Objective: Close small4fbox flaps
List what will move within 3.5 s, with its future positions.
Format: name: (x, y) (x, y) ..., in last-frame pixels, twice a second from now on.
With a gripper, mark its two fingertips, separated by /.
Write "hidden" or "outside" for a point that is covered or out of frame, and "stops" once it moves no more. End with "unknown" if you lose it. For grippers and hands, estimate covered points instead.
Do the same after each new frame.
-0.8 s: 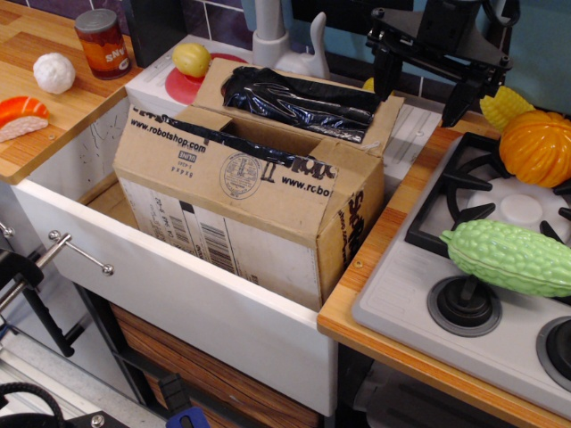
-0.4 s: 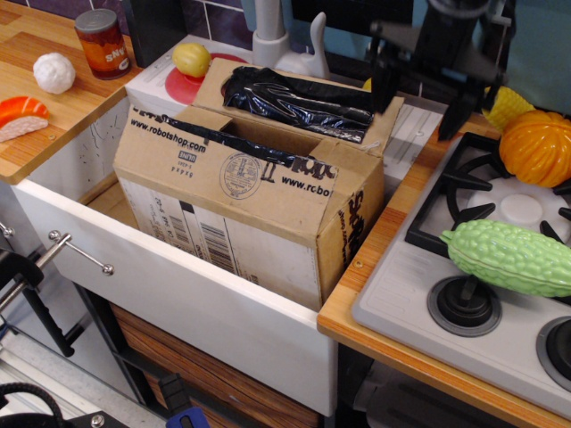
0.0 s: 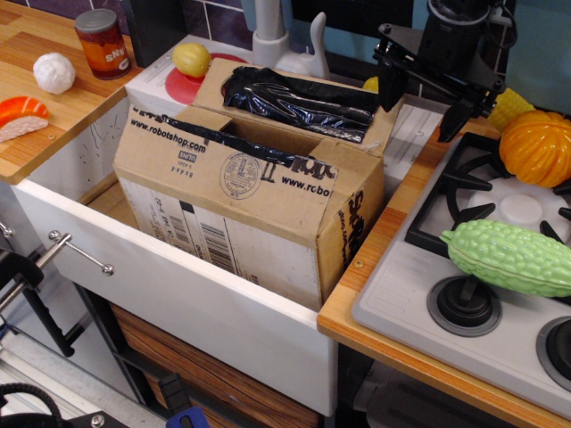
taped cardboard box flap: (297, 105) (297, 105) (296, 104) (293, 102) (291, 100) (283, 104) (274, 122) (267, 142)
black robot gripper: (387, 111)/(443, 141) (387, 101)/(438, 131) (381, 98)/(430, 129) (367, 108)/(417, 139) (352, 118)/(403, 148) (338, 121)/(394, 152) (323, 132)/(380, 160) (311, 154)/(370, 181)

